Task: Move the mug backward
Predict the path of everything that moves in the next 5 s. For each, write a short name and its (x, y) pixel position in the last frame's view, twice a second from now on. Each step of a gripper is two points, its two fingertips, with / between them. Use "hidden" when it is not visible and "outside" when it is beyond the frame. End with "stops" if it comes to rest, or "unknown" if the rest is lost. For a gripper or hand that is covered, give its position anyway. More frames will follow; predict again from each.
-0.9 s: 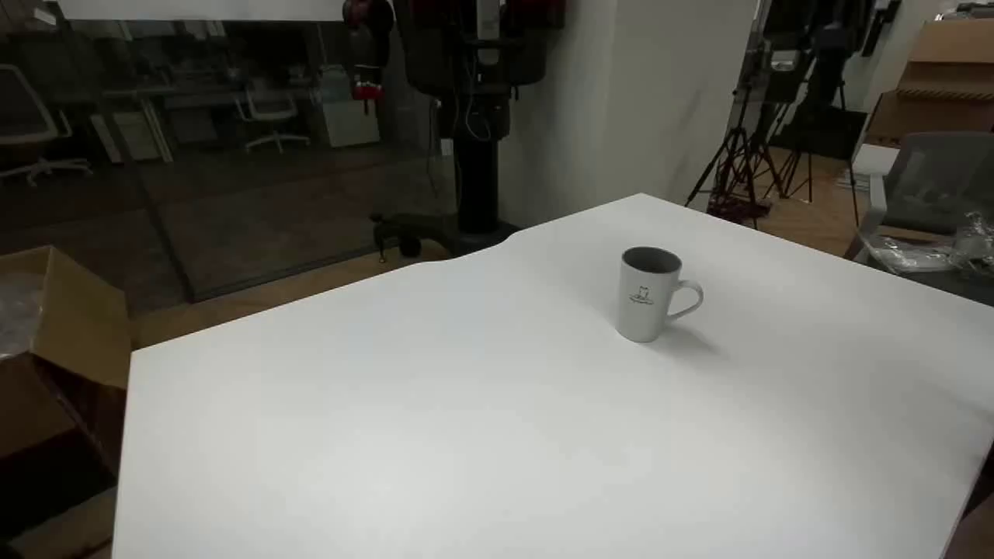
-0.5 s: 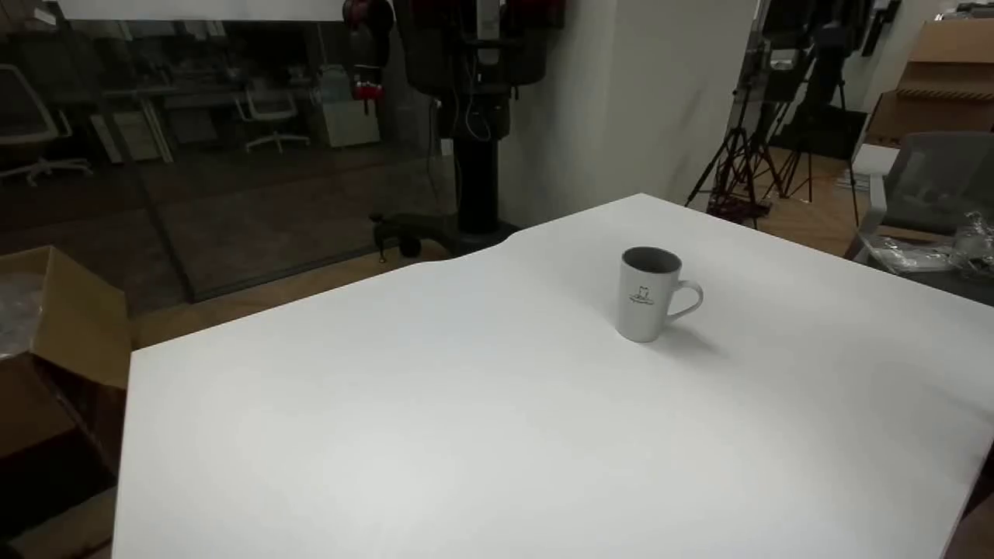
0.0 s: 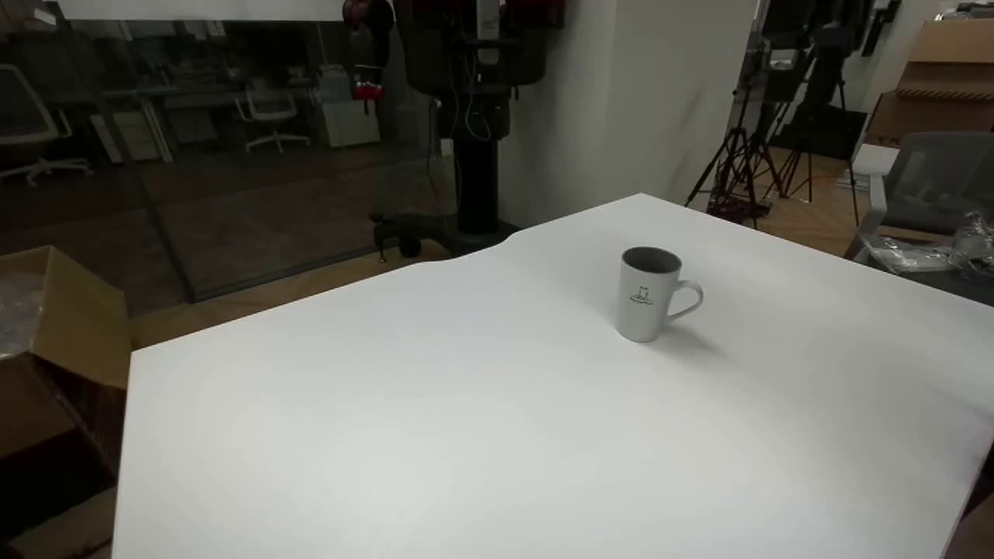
gripper: (814, 101)/(777, 101) (782, 98)/(741, 102) (745, 163)/(704, 180) (720, 187)/(683, 209) (687, 205)/(644, 218) (680, 224)/(635, 234) (689, 234)/(643, 241) (700, 252)/(652, 258) (711, 267)/(663, 272) (696, 272)/(674, 274) (680, 273)/(675, 273)

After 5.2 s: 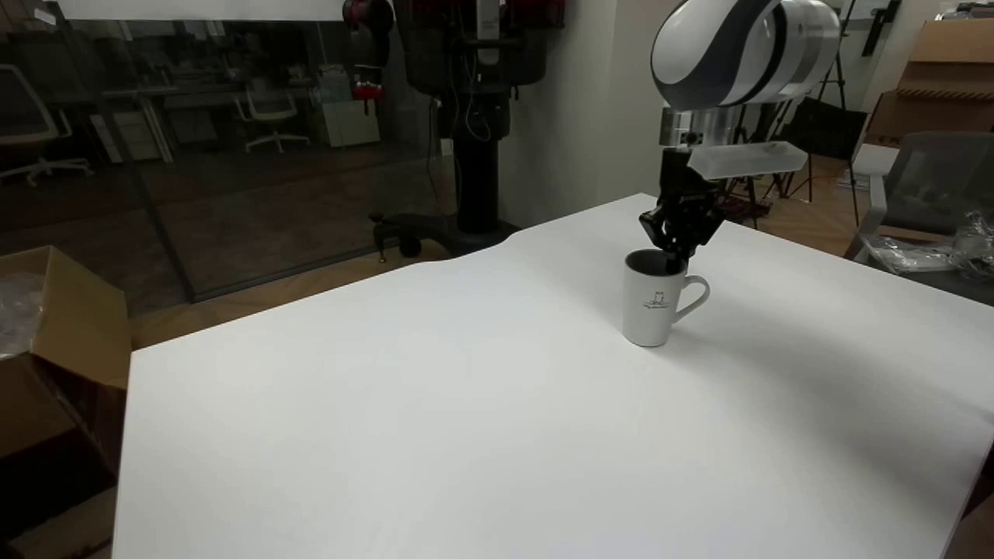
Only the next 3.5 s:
white mug: (657, 297) (653, 295) (603, 285) (575, 278) (571, 275) stops
gripper: (678, 273)/(674, 274) (676, 272)/(671, 273) (626, 266)/(621, 266) (597, 258)/(592, 258) (596, 255)/(591, 255) (592, 250)/(587, 250) (596, 244)/(571, 245) (593, 224)/(545, 225)

